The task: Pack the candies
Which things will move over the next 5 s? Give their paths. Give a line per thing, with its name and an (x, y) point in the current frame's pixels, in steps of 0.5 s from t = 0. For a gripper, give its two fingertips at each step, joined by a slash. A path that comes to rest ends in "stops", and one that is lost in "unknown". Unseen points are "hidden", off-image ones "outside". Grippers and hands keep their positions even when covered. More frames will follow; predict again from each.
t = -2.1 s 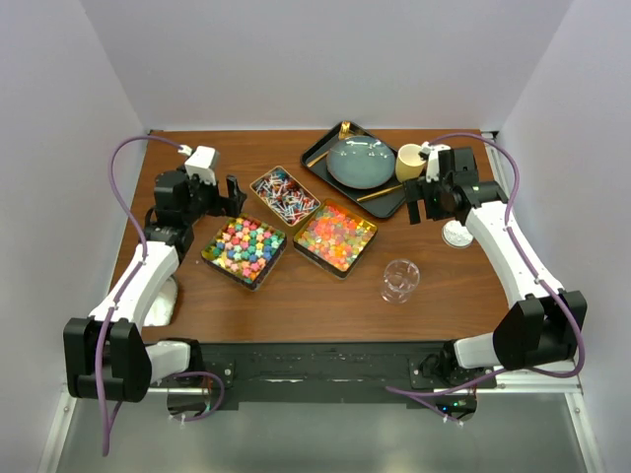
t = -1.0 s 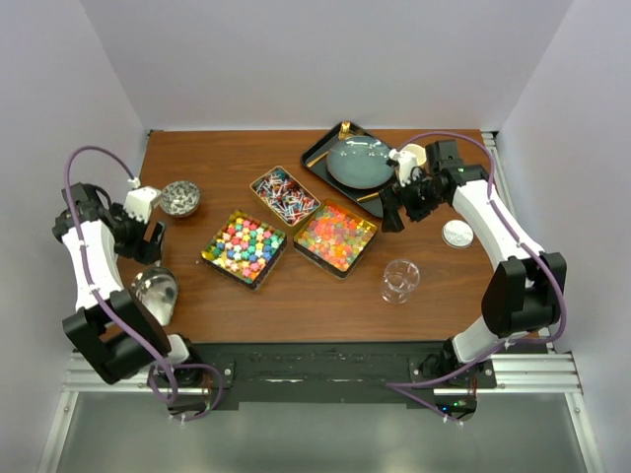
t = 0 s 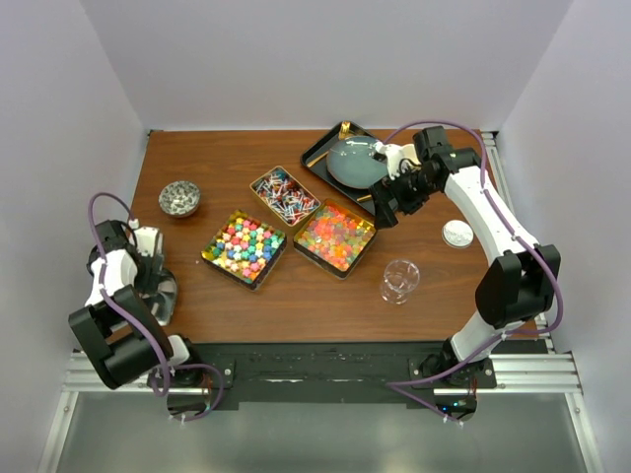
metal scoop: (159, 293) (165, 290) (167, 281) (216, 266) (235, 267) (243, 264) (245, 263) (296, 216) (403, 174) (474, 182) (473, 175)
robot's left gripper: (125, 290)/(150, 294) (140, 291)/(141, 291) (150, 267)/(151, 268) (211, 246)/(211, 246) (228, 245)/(228, 245) (236, 244)/(236, 244) (236, 235)/(236, 235) (222, 199)/(236, 213) (291, 219)/(303, 238) (372, 242)/(382, 258) (394, 257)/(401, 269)
robot's right gripper: (375, 227)/(397, 210) (378, 231)/(399, 213) (363, 226)/(376, 201) (321, 212)/(317, 174) (286, 248)/(275, 218) (274, 248)/(266, 226) (273, 244)/(271, 239) (318, 234)/(318, 228) (427, 195)/(433, 191) (481, 204)/(488, 204) (481, 201)/(488, 201)

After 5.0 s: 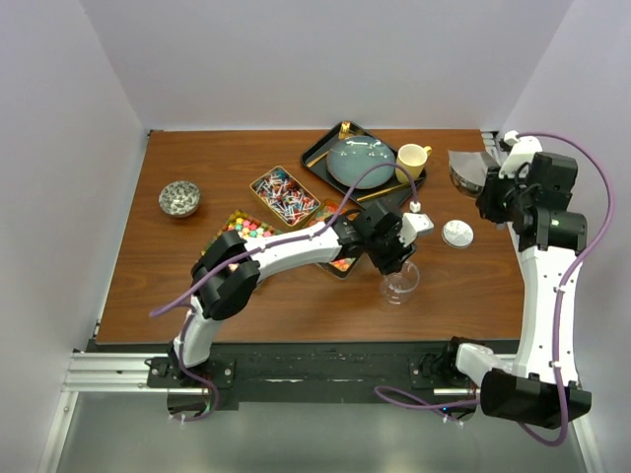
metal scoop: (473, 174) (464, 182) (444, 188) (387, 188) (360, 185) (363, 204) (362, 214) (362, 223) (338, 237) (325, 239) (322, 240)
clear glass jar: (399, 281) (380, 286) (337, 306) (331, 302) stops
robot's left gripper: (393, 258)/(400, 269) (374, 268)/(376, 272) (327, 277)/(331, 294) (272, 218)/(286, 238) (268, 234)/(282, 253) (256, 222)/(272, 236) (259, 227)/(275, 240) (260, 235)/(274, 247) (265, 249)/(271, 254) (272, 249)/(276, 251) (271, 247)/(275, 250)
robot's right gripper: (480, 201)/(488, 201) (471, 210)/(478, 210) (461, 215)/(467, 214) (411, 205)/(414, 199) (379, 181)/(379, 174) (384, 195)/(383, 189) (388, 214)/(386, 208) (388, 217)/(387, 211) (376, 229)/(376, 223) (363, 247)/(364, 241) (357, 251)/(358, 245)

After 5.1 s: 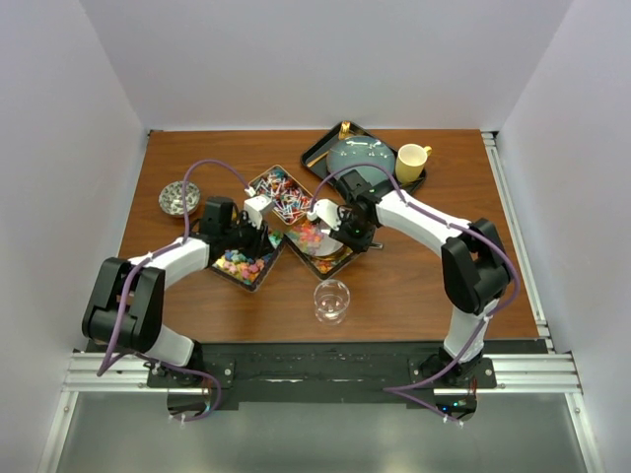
metal scoop: (320, 240) (319, 240) (320, 242) (320, 242) (320, 242) (320, 242) (321, 243) (325, 244) (337, 242) (344, 221) (355, 238)
robot's left gripper: (270, 247)/(274, 250) (268, 249)/(272, 252) (268, 246)/(272, 250) (268, 245)/(273, 250) (268, 246)/(273, 250) (268, 246)/(273, 250) (263, 252)/(268, 257) (260, 247)/(266, 253) (257, 238)/(265, 246) (250, 221)/(261, 232) (239, 210)/(256, 225)
robot's right gripper: (355, 252)/(356, 246) (352, 255)/(354, 250) (346, 258)/(350, 248) (349, 259)/(353, 251) (345, 255)/(349, 250) (344, 255)/(346, 252) (345, 257)/(348, 253) (350, 262)/(352, 258) (358, 265)/(360, 260) (362, 248)/(365, 244) (385, 261)/(388, 255)

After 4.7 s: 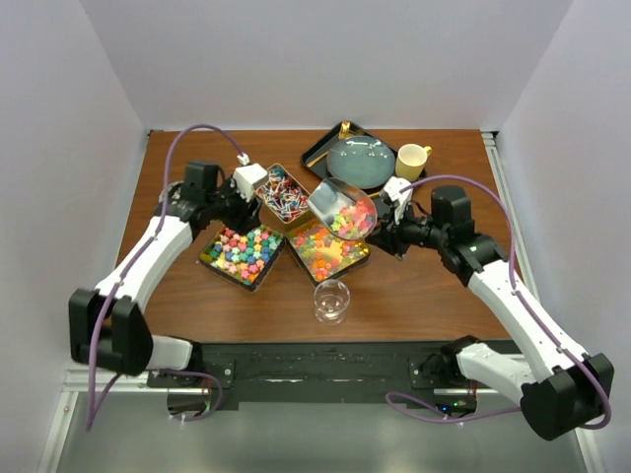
metal scoop: (345, 211) (358, 244) (366, 260) (369, 275) (363, 278) (359, 278) (357, 272) (362, 240) (378, 222) (379, 214) (381, 215)
tin of multicoloured star candies: (242, 251) (242, 251) (242, 251) (242, 251) (242, 251) (242, 251) (242, 251) (242, 251) (242, 251) (253, 254) (278, 260)
tin of orange gummy candies: (327, 246) (327, 246) (327, 246) (327, 246) (327, 246) (327, 246) (327, 246) (327, 246) (327, 246) (329, 246) (342, 242)
robot's left gripper: (248, 211)/(260, 223) (234, 217)/(252, 231) (220, 222)/(240, 233) (220, 224)/(240, 235) (221, 222)/(241, 233) (224, 221)/(243, 231) (229, 225)/(247, 234) (249, 234)/(264, 243) (271, 247)/(280, 253) (278, 266)/(278, 266) (295, 281)/(295, 282)
robot's right gripper: (366, 238)/(369, 233) (395, 274)/(397, 268) (412, 266)/(413, 259) (404, 274)/(404, 267) (396, 274)/(395, 267) (391, 268)/(390, 261) (392, 266)/(389, 259) (398, 242)/(398, 235) (414, 232)/(416, 225) (412, 227)/(415, 221) (414, 227)/(417, 220)

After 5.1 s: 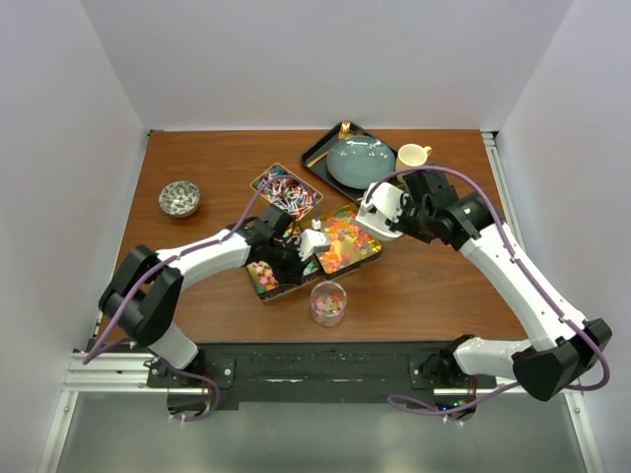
metal scoop: (382, 215) (387, 219) (369, 214) (334, 219) (324, 221) (326, 233) (321, 234) stops
tin of multicoloured star candies: (282, 261) (303, 255) stops
tin of orange gummy candies: (344, 241) (368, 243) stops
robot's left gripper: (301, 283)/(301, 283) (322, 276)/(323, 282) (285, 221)/(291, 231) (255, 224)/(258, 224) (235, 270)/(249, 265) (258, 298)/(269, 294) (269, 297)/(278, 294) (272, 294)/(280, 292) (276, 291)/(283, 289) (276, 287)/(283, 286) (277, 285)/(284, 284)
robot's right gripper: (416, 228)/(418, 221) (423, 233)/(425, 227) (402, 220)/(403, 214) (359, 209)/(357, 203) (342, 200)/(339, 194) (346, 208)/(341, 204) (339, 205)/(335, 200) (340, 210)/(336, 206) (340, 211)/(336, 207) (339, 206)/(334, 202) (337, 206)/(333, 202)

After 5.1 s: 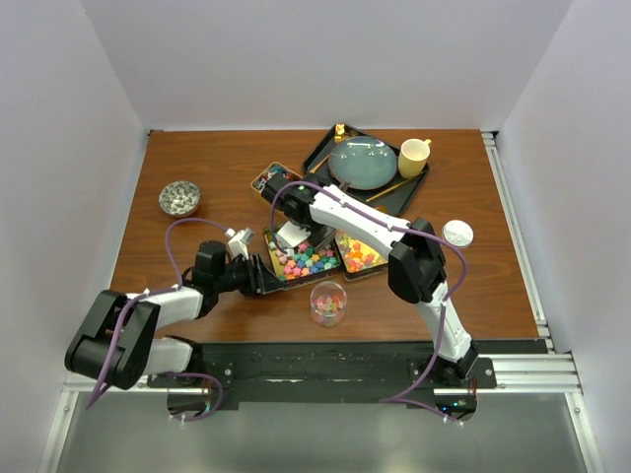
metal scoop: (317, 234) (316, 243) (314, 246) (306, 254) (304, 260) (297, 271) (291, 284) (288, 288) (286, 286) (286, 282) (288, 276)
tin of multicoloured star candies: (303, 253) (304, 253) (305, 253) (305, 253) (303, 254) (294, 265) (285, 281) stops
robot's left gripper: (277, 285)/(284, 284) (275, 281)/(283, 282) (275, 280)/(284, 281) (279, 282)/(287, 282) (276, 282)/(286, 283) (257, 252)/(267, 254) (254, 243)/(264, 246) (249, 242)/(259, 244) (238, 240)/(249, 241) (236, 239)/(246, 240) (230, 240)/(241, 240)
robot's right gripper: (337, 206)/(332, 202) (338, 218)/(334, 214) (339, 223)/(335, 219) (331, 237)/(327, 233) (336, 247)/(333, 243) (324, 273)/(322, 268) (320, 282)/(319, 277) (320, 285)/(317, 275) (320, 280)/(319, 275) stops

